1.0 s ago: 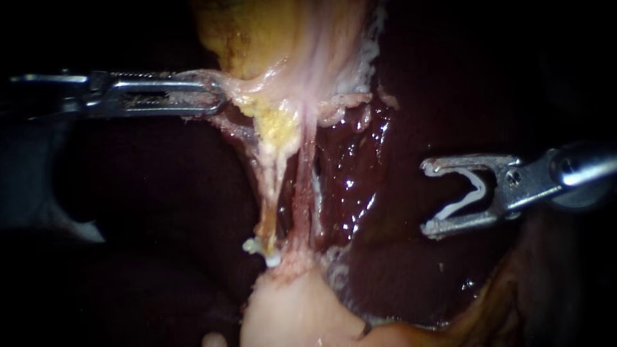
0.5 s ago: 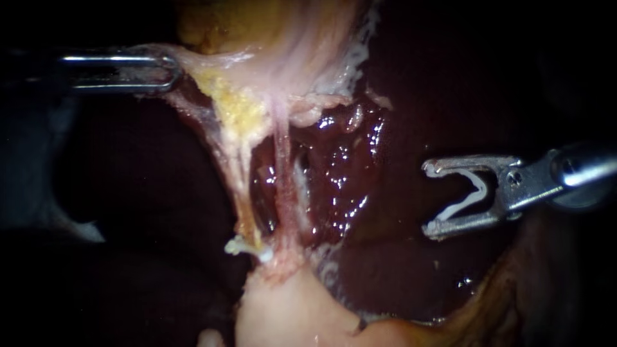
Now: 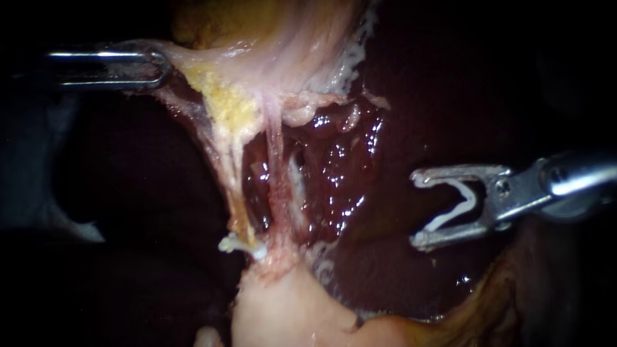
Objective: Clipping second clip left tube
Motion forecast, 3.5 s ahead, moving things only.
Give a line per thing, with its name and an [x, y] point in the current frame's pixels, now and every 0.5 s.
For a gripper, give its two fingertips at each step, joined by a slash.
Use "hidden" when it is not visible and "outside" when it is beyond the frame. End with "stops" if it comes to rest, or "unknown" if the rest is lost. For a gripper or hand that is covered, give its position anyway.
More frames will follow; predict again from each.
white surgical clip: [449, 204] [358, 243] [288, 227] [272, 225] [248, 237] [230, 250] [219, 266] [210, 279]
gallbladder with tubes: [258, 75] [258, 75] [260, 76] [260, 76] [260, 77] [260, 80] [258, 85] [256, 89]
right gripper: [413, 177]/[413, 243] [326, 220]/[323, 282] [258, 206]/[250, 262] [246, 204]/[236, 256] [219, 216]/[213, 270] [198, 233]/[195, 282] [187, 257]/[184, 289] [178, 276]/[176, 295]

